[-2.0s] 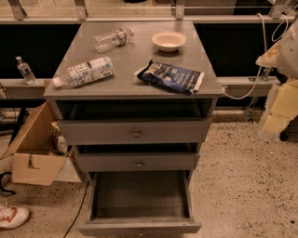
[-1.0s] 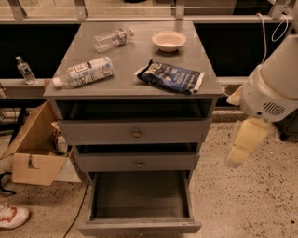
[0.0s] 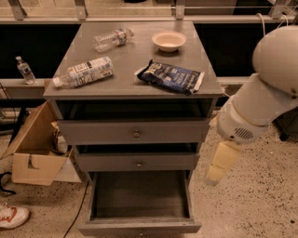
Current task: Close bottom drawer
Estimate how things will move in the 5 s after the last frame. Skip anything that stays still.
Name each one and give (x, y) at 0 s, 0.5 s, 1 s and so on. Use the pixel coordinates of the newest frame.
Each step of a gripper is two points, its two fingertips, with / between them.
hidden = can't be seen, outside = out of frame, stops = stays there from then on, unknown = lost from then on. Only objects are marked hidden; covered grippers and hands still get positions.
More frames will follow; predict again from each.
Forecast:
robot gripper: (210, 183)/(210, 124) (191, 200)/(195, 145) (180, 210)/(186, 158) (176, 216)/(180, 165) (175, 224)/(175, 174) (174, 231)/(171, 181) (173, 235)/(167, 185) (172, 236)/(165, 191) (172, 236)/(164, 199) (171, 236)/(163, 207) (169, 236)/(163, 222)

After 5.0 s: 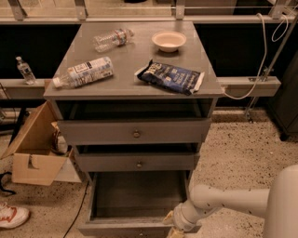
gray wooden drawer: (140, 204) (140, 204) (140, 204) (140, 204) (140, 204) (140, 203) (140, 200) (140, 197) (140, 197) (140, 194) (140, 191)
robot gripper: (169, 236)/(163, 222) (166, 236)/(165, 232) (166, 236)/(165, 235) (166, 236)/(165, 236) (167, 236)/(166, 236) (167, 236)/(166, 235) (168, 235)/(167, 232) (166, 231)/(165, 229) (166, 229)/(165, 226) (165, 224)/(164, 222) (163, 218)/(162, 216)

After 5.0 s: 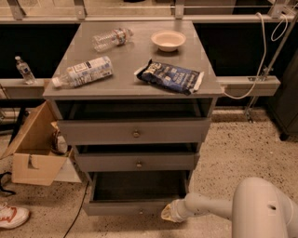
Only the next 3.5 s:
gray wooden drawer: (140, 191) (140, 187) (140, 183) (140, 180) (140, 178) stops
robot gripper: (163, 218)/(162, 216) (162, 208)/(161, 205) (161, 202)/(160, 199) (160, 198)/(159, 195) (159, 195)/(158, 192) (159, 192)/(158, 190) (159, 190)/(158, 187) (161, 193)/(160, 191)

